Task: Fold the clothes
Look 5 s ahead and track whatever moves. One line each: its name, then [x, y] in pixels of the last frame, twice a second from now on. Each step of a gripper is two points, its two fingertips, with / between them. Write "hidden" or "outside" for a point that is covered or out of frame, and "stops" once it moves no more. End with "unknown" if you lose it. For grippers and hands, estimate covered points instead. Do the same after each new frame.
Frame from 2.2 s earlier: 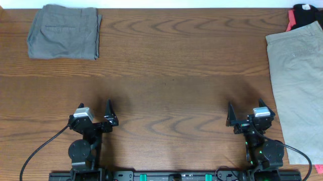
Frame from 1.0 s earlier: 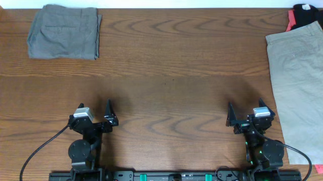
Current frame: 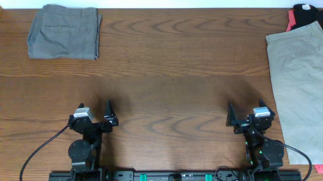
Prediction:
robot's right gripper: [230, 102]/[258, 99] [222, 105]/[246, 99] [213, 114]/[224, 103] [223, 91]/[245, 82] [237, 38]/[265, 40] [257, 41]/[284, 39] [264, 46]/[288, 41] [265, 46]/[287, 41] [274, 47]/[279, 47] [278, 47]/[278, 47] [285, 39]/[285, 39]

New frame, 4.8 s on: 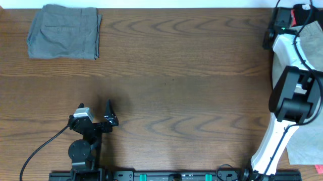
khaki shorts: [304, 93] [298, 93] [243, 79] [204, 89] [189, 93] [189, 93] [189, 93] [189, 93] [189, 90] [189, 86] [191, 84]
robot's right gripper: [283, 42]/[283, 42] [261, 36]/[261, 36] [178, 48]/[178, 48] [130, 85]/[130, 84] [151, 79]/[164, 73] [226, 73]/[253, 76] [246, 81]/[267, 91] [241, 87]/[256, 94] [247, 85]/[247, 85] [247, 70]/[247, 70] [250, 62]/[262, 66]

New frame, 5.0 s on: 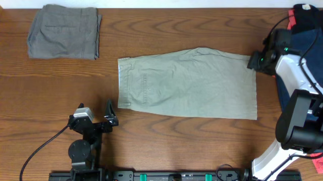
robot's left gripper: [84, 103]/[109, 100] [84, 103]/[109, 100] [84, 103]/[109, 100] [84, 103]/[109, 100] [84, 103]/[109, 100] [84, 103]/[109, 100] [84, 103]/[109, 100] [84, 103]/[109, 100] [93, 102]/[115, 101] [100, 99]/[122, 97] [105, 92]/[127, 86]
robot's right gripper: [250, 62]/[262, 66] [238, 57]/[246, 60] [174, 69]/[174, 69] [149, 91]/[149, 91] [146, 98]/[146, 98] [157, 89]/[169, 89] [222, 49]/[245, 57] [269, 65]/[292, 80] [274, 66]/[296, 81] stops

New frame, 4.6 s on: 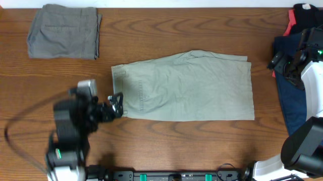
khaki shorts: [187, 88] [187, 88] [187, 88] [187, 88] [189, 88] [192, 88] [180, 90] [161, 92] [154, 93] stops
robot's left gripper: [99, 97]/[122, 93] [106, 92]/[128, 86] [110, 91]/[130, 86] [112, 94]/[131, 89] [118, 95]/[135, 89] [129, 97]/[131, 96] [108, 104]/[109, 104] [90, 86]/[91, 86] [96, 78]/[97, 77] [84, 91]/[97, 87] [74, 98]/[98, 89]

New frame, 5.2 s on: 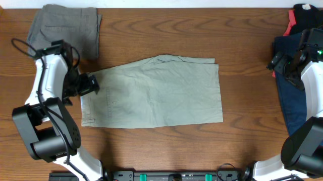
khaki shorts: [153, 94] [153, 94] [152, 94] [152, 94] [151, 94] [136, 96] [129, 98] [139, 100] [156, 102] stops
robot's left gripper: [73, 105]/[95, 94] [77, 124]/[96, 109] [83, 136]/[101, 121] [90, 129]/[97, 122] [93, 118]/[94, 117] [71, 111]/[72, 110] [72, 94]/[72, 94] [118, 93]/[118, 93] [144, 102]/[145, 102] [129, 101]/[129, 101] [106, 84]/[107, 84]

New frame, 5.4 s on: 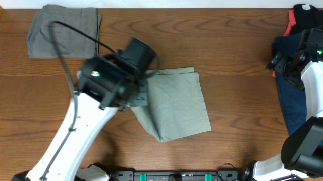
khaki shorts: [160, 101] [167, 102] [171, 105] [176, 105] [183, 105] [184, 105] [184, 105] [184, 103] [183, 100] stops
robot's left gripper: [132, 95]/[133, 95] [173, 103]/[174, 103] [194, 108]/[194, 109] [201, 109]/[201, 110] [205, 110]/[212, 114] [195, 99]/[204, 103] [196, 82]/[196, 82] [197, 83]/[197, 83] [185, 71]/[185, 71] [175, 65]/[176, 66] [167, 84]/[168, 84]

